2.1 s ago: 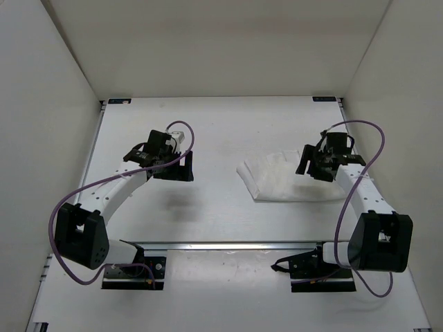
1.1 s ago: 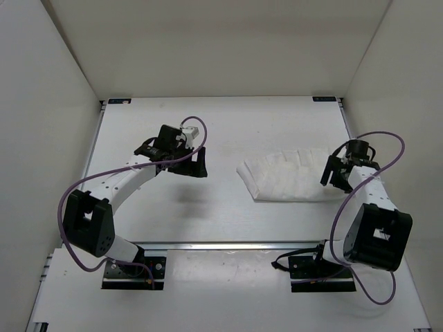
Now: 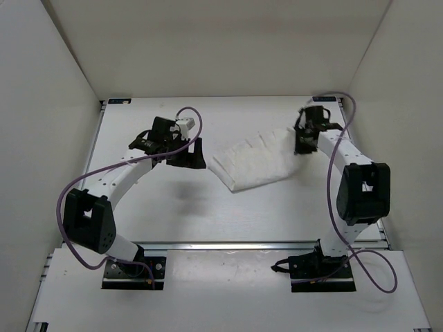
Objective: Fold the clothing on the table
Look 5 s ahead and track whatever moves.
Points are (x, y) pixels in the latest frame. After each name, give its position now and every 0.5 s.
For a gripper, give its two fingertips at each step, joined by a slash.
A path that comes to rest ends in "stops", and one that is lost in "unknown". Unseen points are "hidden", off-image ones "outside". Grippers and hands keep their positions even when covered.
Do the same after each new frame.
white pleated skirt: (258, 160) (227, 127) (219, 150) (219, 150) (219, 149) (217, 146) (218, 149) (231, 169) (240, 185) (235, 186) (229, 186)
robot's left gripper: (187, 163)/(205, 165) (151, 114)/(175, 113) (168, 130)/(190, 131) (184, 171)/(203, 173) (189, 172)/(207, 172) (199, 168)/(200, 168) (192, 122)/(192, 122) (161, 119)/(161, 119) (187, 144)/(187, 144) (186, 122)/(204, 121) (204, 164)/(204, 164)
robot's right gripper: (295, 153)/(298, 153) (252, 108)/(253, 108) (275, 141)/(290, 145) (257, 164)/(273, 165) (252, 161)/(267, 163) (253, 163)/(255, 163) (254, 115)/(255, 115) (263, 130)/(265, 129) (264, 148)/(266, 148) (263, 120)/(270, 123) (248, 172)/(249, 172)

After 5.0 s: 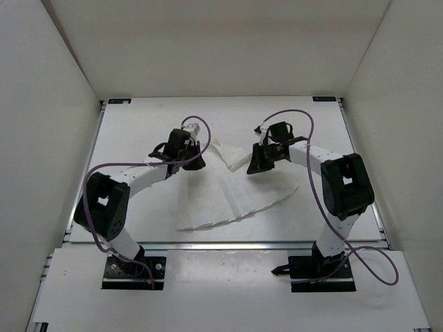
white pleated skirt: (229, 186) (229, 183) (230, 179) (229, 174) (229, 174) (228, 172) (225, 167) (230, 175) (227, 180) (221, 181) (221, 181)
robot's left gripper: (204, 164)/(204, 164) (203, 174)/(203, 174) (202, 172)/(202, 172) (202, 172)/(202, 172) (202, 171)/(202, 171) (198, 192)/(198, 192) (191, 171)/(191, 171) (193, 173)/(193, 173) (189, 186)/(189, 186) (180, 164)/(199, 161) (178, 148)/(194, 144)
robot's right gripper: (248, 172)/(249, 172) (243, 170)/(244, 170) (235, 152)/(236, 152) (242, 117)/(246, 118) (255, 153)/(258, 153) (252, 168)/(253, 168) (251, 180)/(253, 179) (262, 173)/(263, 173) (258, 177)/(259, 177) (256, 148)/(268, 148) (253, 136)/(265, 137)

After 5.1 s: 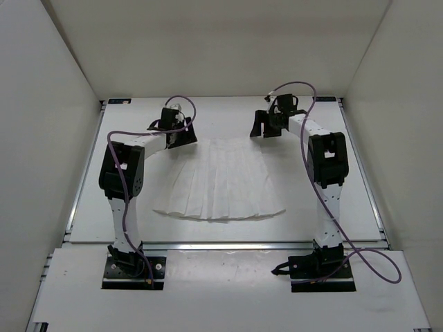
white pleated skirt: (221, 181) (221, 181) (222, 174) (226, 175) (231, 187) (232, 195) (232, 195) (232, 192) (232, 192) (231, 173) (230, 163)
robot's left gripper: (180, 144)/(196, 140) (185, 144)/(197, 140) (193, 140)/(193, 140) (196, 71)/(196, 71) (190, 185)/(190, 185) (189, 179)/(189, 179) (184, 165)/(198, 164) (194, 150)/(194, 150) (196, 187)/(196, 187) (198, 180)/(198, 180) (202, 161)/(202, 161)
robot's right gripper: (252, 136)/(264, 136) (249, 137)/(259, 137) (252, 139)/(253, 139) (277, 62)/(279, 62) (270, 191)/(271, 191) (265, 181)/(266, 182) (262, 171)/(270, 173) (261, 167)/(263, 167) (260, 200)/(261, 200) (258, 178)/(259, 178) (266, 160)/(267, 161)

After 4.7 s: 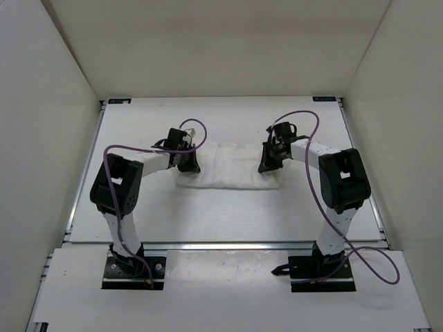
white pleated skirt: (230, 165) (230, 161) (230, 157) (230, 153) (229, 152) (228, 152) (229, 150) (229, 148) (230, 150) (228, 155) (225, 156)
robot's left gripper: (199, 170)/(199, 170) (199, 158)/(205, 157) (181, 147)/(200, 146) (178, 159)/(196, 158) (179, 152)/(195, 151) (184, 155)/(187, 155) (189, 156)/(189, 156) (207, 158)/(207, 158) (214, 160)/(214, 160) (216, 161)/(216, 161) (200, 154)/(203, 153)
robot's right gripper: (260, 170)/(261, 170) (267, 150)/(272, 151) (281, 157)/(298, 162) (275, 167)/(291, 171) (271, 163)/(287, 167) (271, 159)/(280, 161) (275, 160)/(276, 160) (265, 130)/(267, 130) (227, 146)/(228, 146) (210, 154)/(211, 154) (211, 146)/(219, 146)

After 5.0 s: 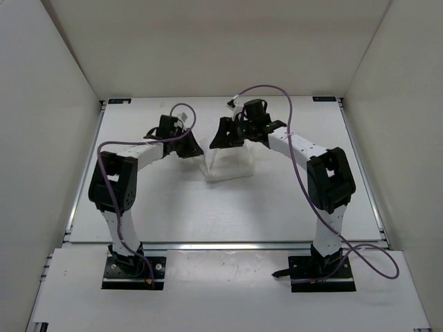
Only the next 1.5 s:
robot's left gripper: (199, 154)/(203, 152) (207, 126)/(207, 126) (207, 151)/(207, 151) (188, 124)/(203, 121)
robot's right gripper: (211, 146)/(220, 146) (241, 141)/(242, 141) (243, 150)/(244, 150) (243, 124)/(251, 126)

